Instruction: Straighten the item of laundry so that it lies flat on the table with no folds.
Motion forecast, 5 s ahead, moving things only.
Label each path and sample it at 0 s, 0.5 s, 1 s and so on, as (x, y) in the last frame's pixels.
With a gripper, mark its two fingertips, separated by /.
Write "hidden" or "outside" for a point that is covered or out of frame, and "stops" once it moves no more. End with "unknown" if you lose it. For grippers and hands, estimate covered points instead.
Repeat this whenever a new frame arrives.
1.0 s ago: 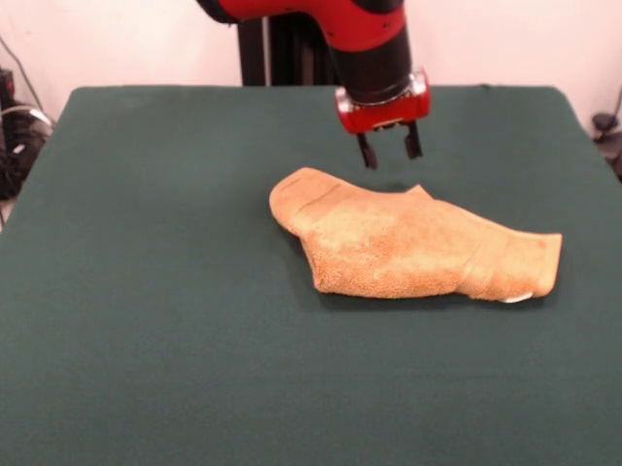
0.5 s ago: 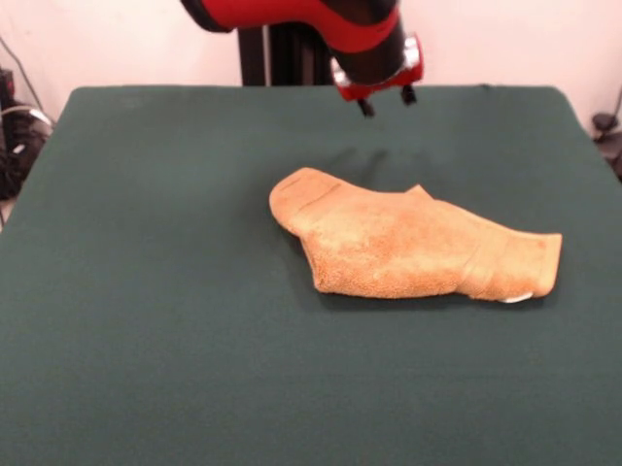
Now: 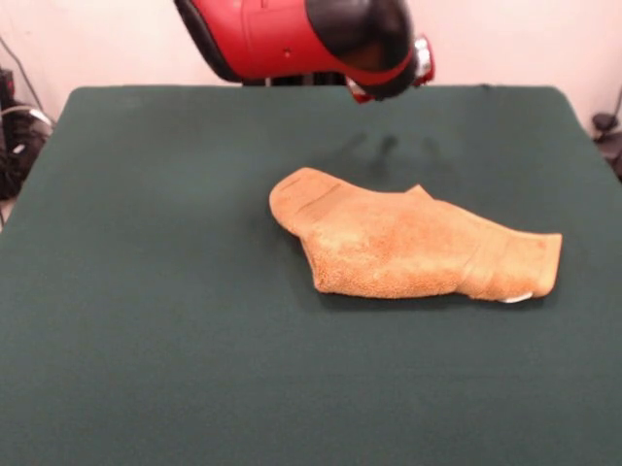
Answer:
red gripper with black fingers: (371, 93)/(410, 81) (384, 156)/(424, 145) (385, 156)/(426, 143) (388, 157)/(430, 147) (393, 160)/(434, 147) (420, 179)/(463, 161) (442, 181)/(481, 157) (463, 190)/(497, 161) (472, 197)/(502, 165) (478, 195)/(500, 164) (511, 151)/(523, 124)

